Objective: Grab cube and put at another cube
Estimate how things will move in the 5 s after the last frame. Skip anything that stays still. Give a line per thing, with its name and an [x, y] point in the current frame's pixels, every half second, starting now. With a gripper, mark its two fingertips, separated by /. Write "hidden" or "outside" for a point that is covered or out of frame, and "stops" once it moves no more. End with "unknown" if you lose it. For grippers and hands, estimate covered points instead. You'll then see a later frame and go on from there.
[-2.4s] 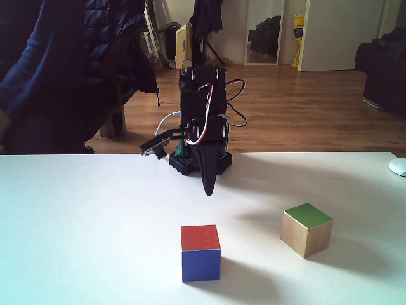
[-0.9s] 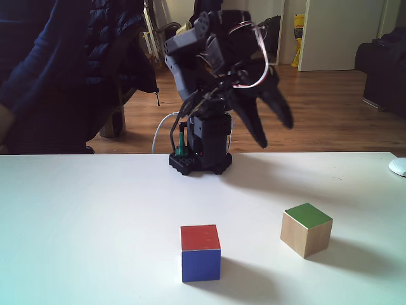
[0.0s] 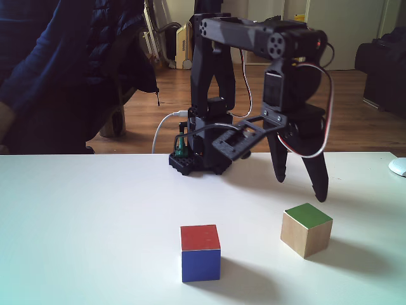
wooden cube with green top: [306, 229] [306, 229] [306, 229] [305, 228] [304, 226] [298, 208] [265, 181] [211, 186] [196, 202] [206, 209] [209, 216]
black robot gripper: [322, 201]/[281, 182] [343, 226]/[293, 201] [336, 245]/[286, 213] [329, 245]/[288, 215] [322, 244]/[290, 217] [313, 226]/[287, 202] [276, 198]/[259, 178] [215, 205]/[210, 183] [198, 222]/[196, 198] [208, 229]/[205, 204] [212, 237]/[208, 211]

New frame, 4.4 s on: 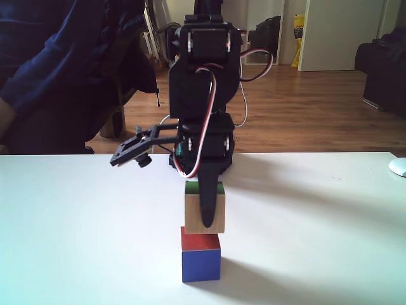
wooden cube with green top: [205, 207] [208, 215] [210, 220] [209, 221] [207, 221] [204, 221] stops
black robot gripper: [207, 227]/[204, 203] [211, 236]/[207, 210] [213, 241]/[209, 214] [212, 242]/[208, 215] [209, 243]/[206, 216] [207, 245]/[204, 217] [208, 249]/[205, 215] [216, 230]/[210, 195] [215, 201]/[209, 177] [211, 170]/[208, 160] [213, 166]/[211, 162]

